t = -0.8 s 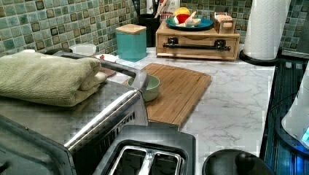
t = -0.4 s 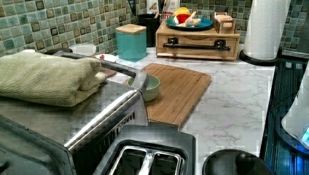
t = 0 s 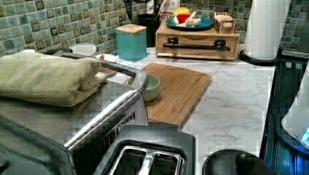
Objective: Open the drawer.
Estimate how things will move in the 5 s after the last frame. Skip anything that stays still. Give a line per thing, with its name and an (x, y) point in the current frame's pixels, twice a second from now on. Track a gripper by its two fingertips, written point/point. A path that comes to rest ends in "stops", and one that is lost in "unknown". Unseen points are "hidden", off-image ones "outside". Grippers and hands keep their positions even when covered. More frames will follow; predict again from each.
black robot gripper: (130, 19)/(138, 11) (154, 32)/(158, 22) (169, 35)/(173, 26) (179, 38)/(183, 28) (183, 44)/(186, 33) (185, 49)/(188, 38) (185, 54)/(189, 43) (186, 60)/(189, 48) (191, 64)/(193, 53) (194, 65)/(196, 58) (192, 71)/(193, 66)

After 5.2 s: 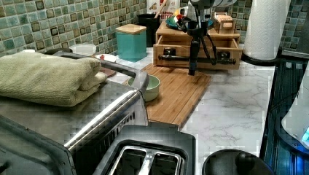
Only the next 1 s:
black robot gripper: (191, 74)/(193, 70) (191, 81)/(193, 76) (190, 81)/(192, 77)

